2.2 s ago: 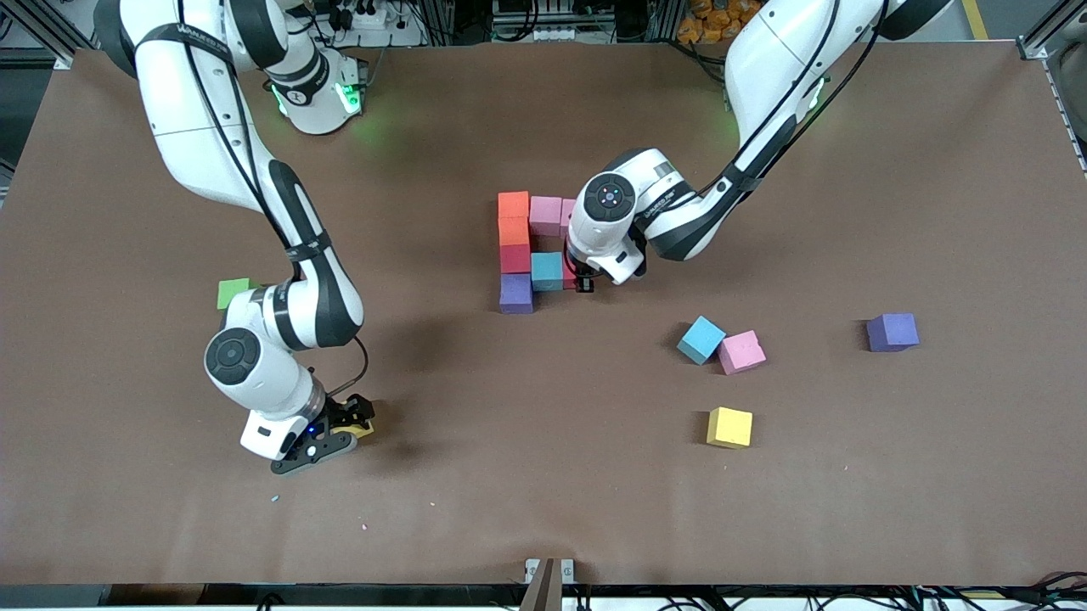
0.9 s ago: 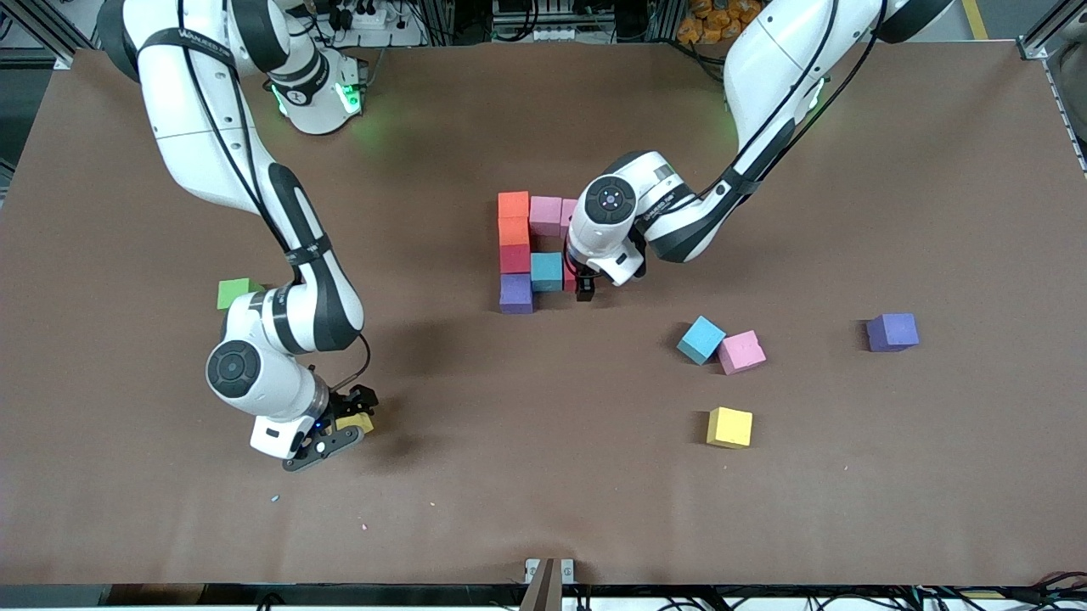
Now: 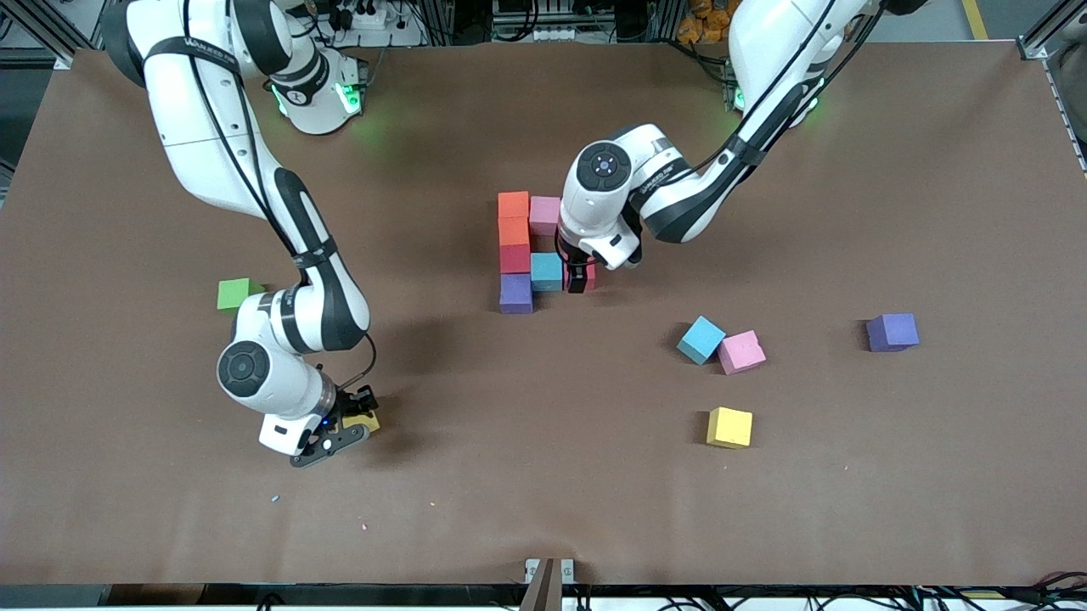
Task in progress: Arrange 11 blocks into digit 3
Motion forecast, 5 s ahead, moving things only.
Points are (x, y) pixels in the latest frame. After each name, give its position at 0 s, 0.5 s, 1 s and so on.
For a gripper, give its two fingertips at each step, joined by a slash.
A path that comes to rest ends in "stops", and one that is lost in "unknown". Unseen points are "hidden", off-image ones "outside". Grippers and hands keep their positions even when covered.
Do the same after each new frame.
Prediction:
yellow block: (360, 417) (388, 401) (416, 383) (445, 366) (467, 354) (485, 345) (500, 338) (506, 339) (511, 340) stops
robot's left gripper: (572, 285)/(570, 243) (587, 296)/(585, 252) (638, 322)/(645, 277) (684, 342)/(702, 300) (691, 350)/(715, 312) (692, 357)/(716, 319) (690, 357)/(714, 320) (689, 358)/(714, 322) (691, 354)/(710, 327) (694, 359)/(709, 336) (696, 365)/(710, 342)
robot's right gripper: (344, 426)/(369, 414) (375, 408)/(401, 401) (402, 386)/(428, 383) (434, 365)/(460, 367) (457, 349)/(483, 355) (473, 342)/(498, 350) (490, 332)/(515, 338) (501, 330)/(527, 335) stops

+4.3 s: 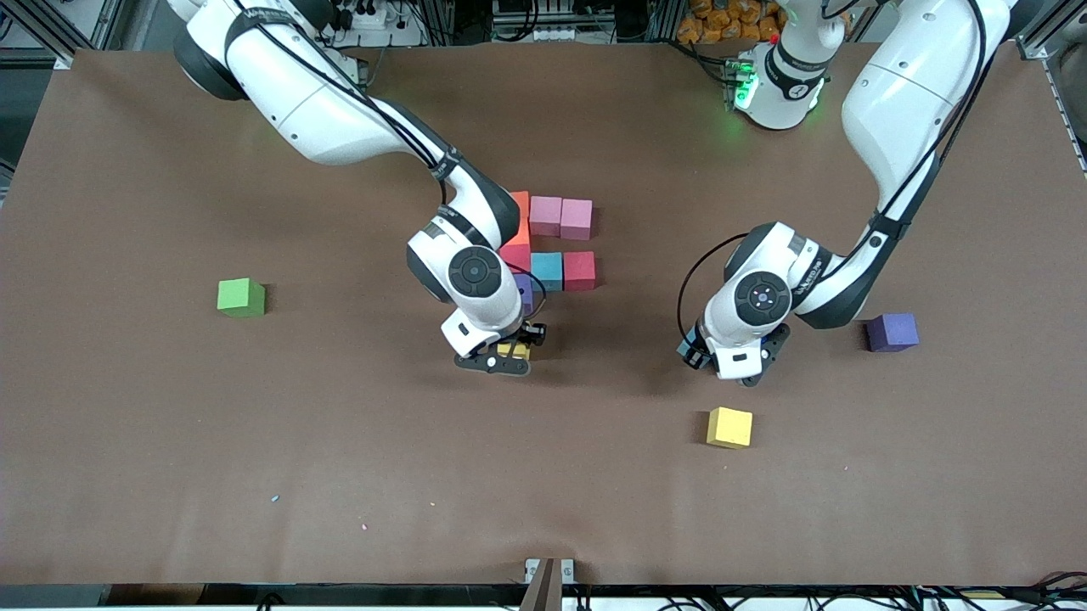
teal block: (700, 343) (698, 352) (693, 355) (685, 355) (675, 353) (664, 351) (646, 347) (639, 344) (634, 343) (617, 343) (603, 340)
robot's left gripper: (693, 355)/(708, 332) (694, 363)/(709, 341) (691, 367)/(705, 343) (679, 365)/(692, 341) (678, 365)/(692, 341) (658, 363)/(671, 337) (643, 360)/(652, 333) (639, 359)/(648, 332) (631, 356)/(640, 328) (617, 357)/(621, 329) (603, 355)/(604, 326)
robot's right gripper: (501, 340)/(527, 343) (504, 337)/(530, 339) (503, 335)/(529, 336) (505, 333)/(531, 332) (505, 331)/(530, 330) (505, 330)/(531, 329) (504, 330)/(529, 329) (499, 330)/(533, 329) (494, 330)/(538, 329) (471, 325)/(519, 320) (391, 333)/(442, 322)

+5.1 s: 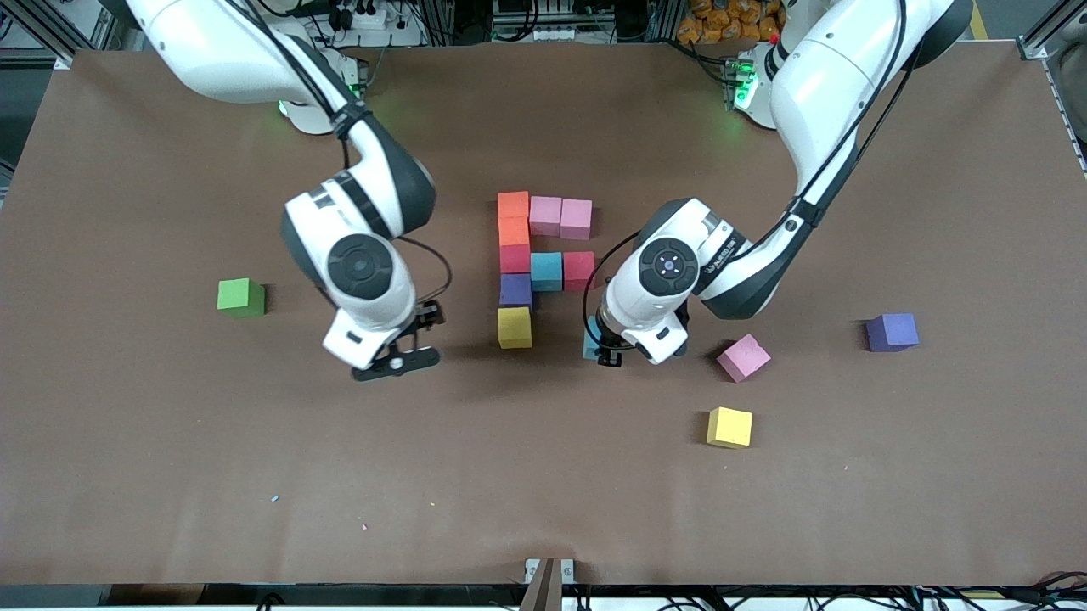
teal block: (601, 339) (591, 339) (577, 344) (569, 341) (566, 336) (563, 332) (560, 330) stops
robot's left gripper: (601, 353)/(602, 325) (592, 351)/(590, 323) (577, 358)/(574, 331) (568, 353)/(567, 326) (564, 348)/(563, 322) (562, 344)/(562, 318) (559, 344)/(559, 318) (551, 342)/(551, 316) stops
robot's right gripper: (374, 336)/(426, 325) (322, 346)/(375, 335) (289, 354)/(343, 344) stops

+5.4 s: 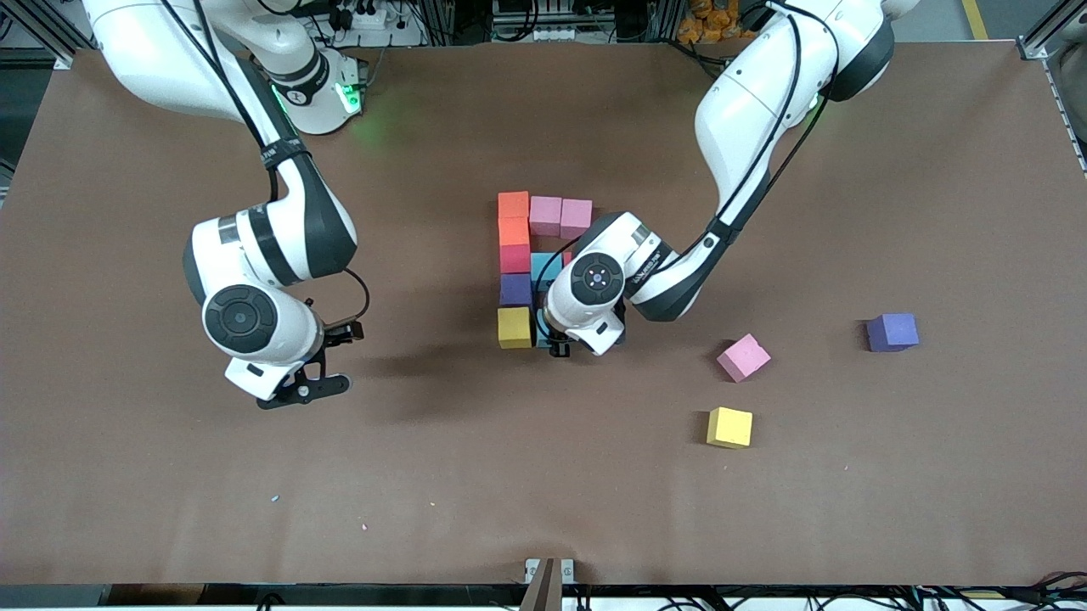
robot's left gripper: (552, 342)/(550, 315) (550, 340)/(548, 314) (550, 340)/(548, 314) (551, 347)/(549, 308) (549, 352)/(546, 308) (547, 345)/(546, 299) (557, 339)/(560, 291) (595, 348)/(607, 298) (638, 360)/(667, 316) (684, 368)/(728, 338) (715, 382)/(768, 371)

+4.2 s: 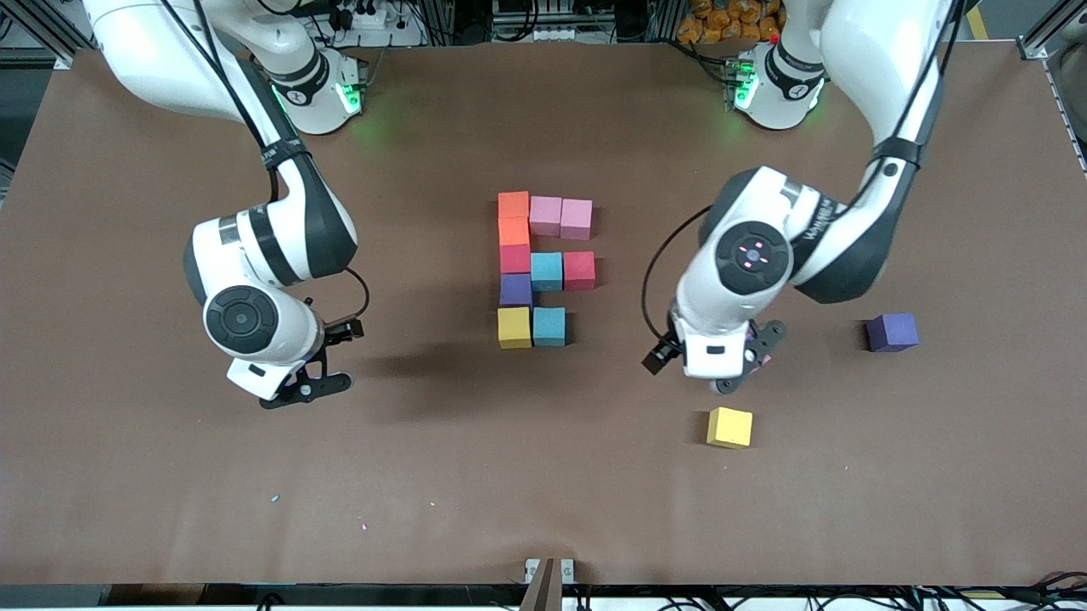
yellow block: (729, 428) (729, 428) (729, 428) (729, 428) (729, 428) (729, 428) (729, 428) (730, 429) (713, 419) (686, 402) (660, 386)
robot's left gripper: (660, 362)/(697, 324) (705, 372)/(756, 351) (709, 397)/(762, 392) (724, 421)/(776, 426) (716, 424)/(766, 429) (710, 425)/(758, 431) (709, 426)/(756, 432) (714, 428)/(750, 433) (711, 432)/(738, 432) (693, 416)/(718, 406) (657, 395)/(674, 375)

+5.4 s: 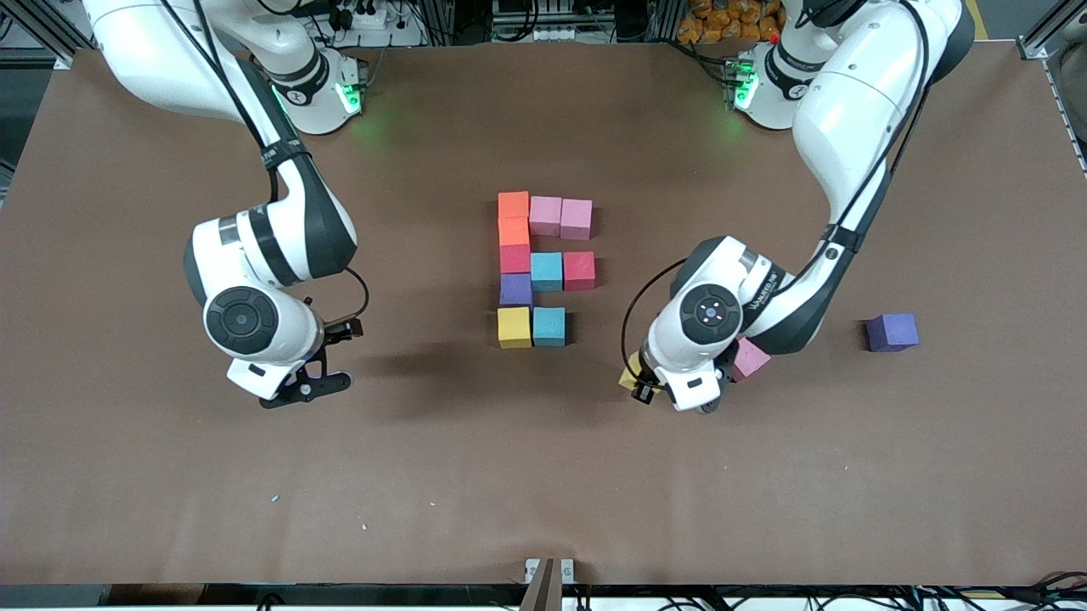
yellow block: (640, 373) (624, 363) (606, 349) (599, 340) (593, 331) (589, 328) (586, 329) (582, 333) stops
robot's left gripper: (640, 387)/(650, 362) (627, 377)/(629, 350) (608, 363)/(608, 336) (600, 350)/(599, 324) (594, 342)/(594, 317) (590, 338)/(589, 313) (589, 341)/(588, 316) (583, 343)/(581, 319) stops

